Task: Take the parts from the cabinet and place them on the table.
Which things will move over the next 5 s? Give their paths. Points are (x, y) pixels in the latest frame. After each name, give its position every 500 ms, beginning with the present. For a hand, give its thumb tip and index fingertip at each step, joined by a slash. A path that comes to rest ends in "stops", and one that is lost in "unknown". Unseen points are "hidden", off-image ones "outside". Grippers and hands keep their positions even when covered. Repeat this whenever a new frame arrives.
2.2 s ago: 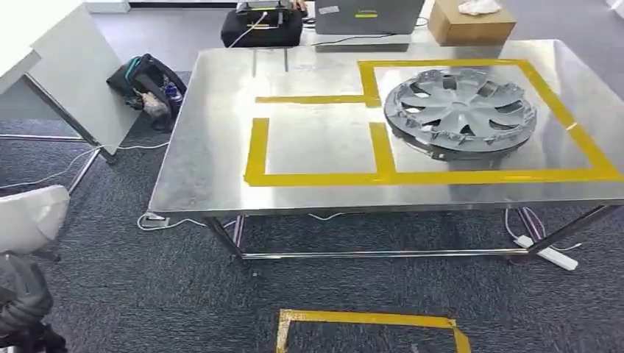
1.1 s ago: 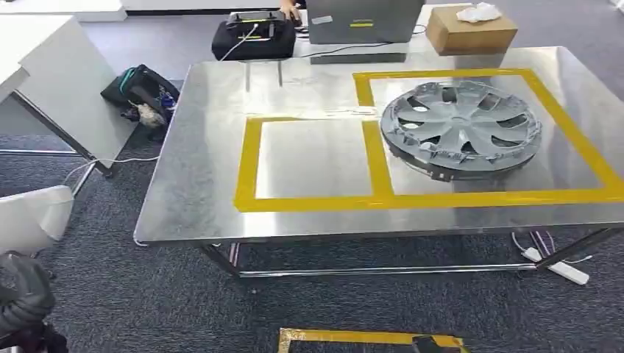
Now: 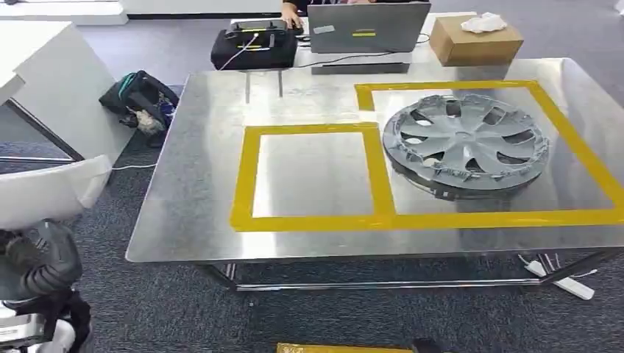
white curved plastic part: (43, 193) (123, 181) (174, 180) (225, 179) (246, 185) (294, 193) (330, 199) (284, 195) (283, 204) (302, 198) (300, 199)
left robot hand: (45, 224)/(47, 215) (120, 203)/(101, 191) (181, 195)/(171, 184) (241, 187)/(241, 178) (267, 197)/(269, 186) (300, 203)/(300, 190) (325, 208)/(328, 195) (300, 214)/(308, 205) (283, 205)/(290, 196) (289, 194)/(294, 183) (240, 203)/(250, 190)

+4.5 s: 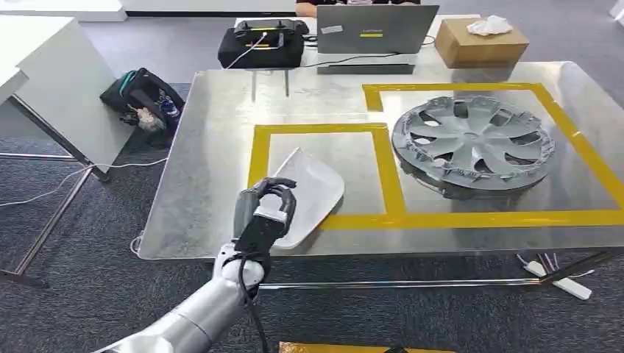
white curved plastic part: (302, 198) (300, 199) (298, 199) (298, 196) (299, 195) (300, 195) (296, 190) (290, 182) (288, 170) (294, 150) (299, 130)
left robot hand: (289, 194)/(294, 183) (240, 203)/(250, 190) (191, 212)/(202, 197) (139, 222)/(141, 201) (94, 252)/(51, 196) (46, 279)/(20, 208) (41, 280)/(18, 207) (42, 278)/(18, 206) (41, 278)/(16, 211) (36, 281)/(8, 224) (31, 285)/(1, 237)

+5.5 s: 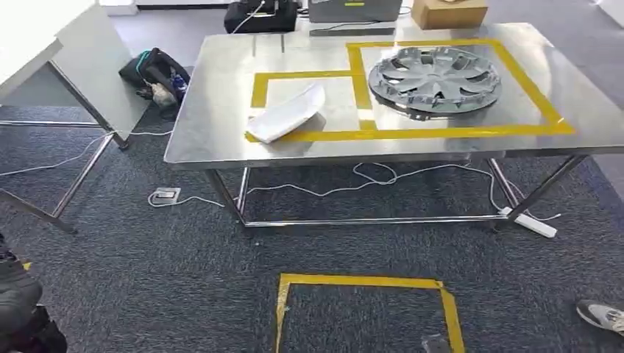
white curved plastic part: (288, 114) (287, 96) (290, 80) (285, 74) (289, 70) (263, 69) (233, 70) (201, 72) (160, 75) (124, 80) (99, 83)
left robot hand: (34, 286)/(2, 237) (27, 288)/(2, 256) (25, 290)/(1, 262) (20, 295)/(0, 272) (16, 297)/(0, 278) (16, 297)/(0, 279) (14, 297)/(0, 281) (12, 297)/(0, 284) (12, 295)/(0, 285) (132, 300)/(131, 236) (220, 341)/(205, 327)
human hand on the left: outside outside outside outside outside outside outside outside (610, 97)/(616, 103) (591, 81)/(598, 87) (589, 74)/(595, 80)

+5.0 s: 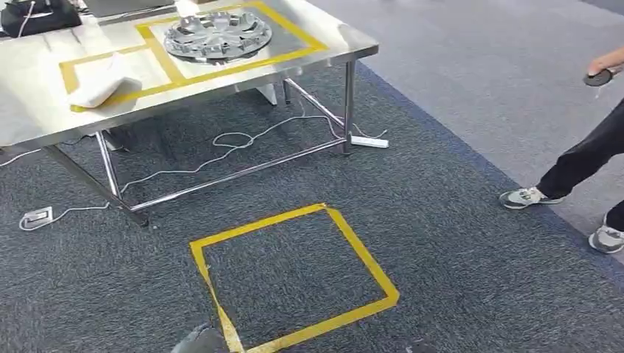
white curved plastic part: (99, 83) (80, 85) hidden hidden hidden hidden hidden hidden hidden hidden hidden
human hand on the left: (589, 74)/(595, 80) (605, 81)/(609, 87) (545, 72)/(548, 78) (485, 64)/(486, 69) (442, 56)/(442, 61) (426, 49)/(425, 54) (417, 46)/(415, 49) (418, 47)/(416, 51) (420, 49)/(419, 53) (367, 40)/(367, 45) (322, 41)/(321, 43)
human hand on the right: outside outside outside outside (607, 100)/(615, 104) (588, 86)/(599, 90) (578, 79)/(590, 83) (577, 81)/(590, 84) (578, 85)/(590, 88) (523, 63)/(534, 66) (470, 59)/(480, 60)

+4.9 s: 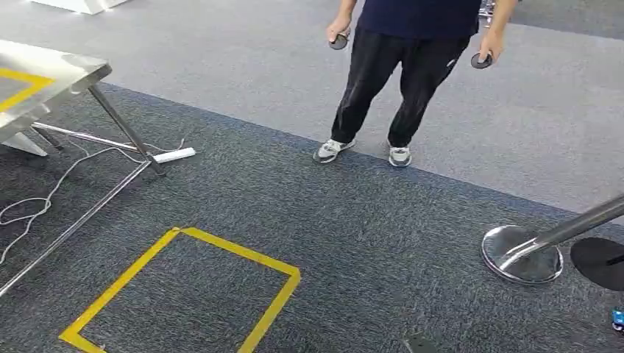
human hand on the left: (331, 41)/(331, 44) (283, 40)/(281, 42) (237, 39)/(234, 41) (191, 44)/(188, 44) (146, 50)/(143, 50) (102, 55)/(99, 55) outside outside outside outside outside
human hand on the right: (481, 60)/(490, 62) (427, 52)/(437, 53) (379, 46)/(389, 47) (333, 41)/(342, 43) (289, 40)/(298, 42) (246, 40)/(254, 41) (194, 47)/(203, 47) (140, 55)/(151, 55) (93, 63)/(104, 62) (37, 76)/(49, 75) outside

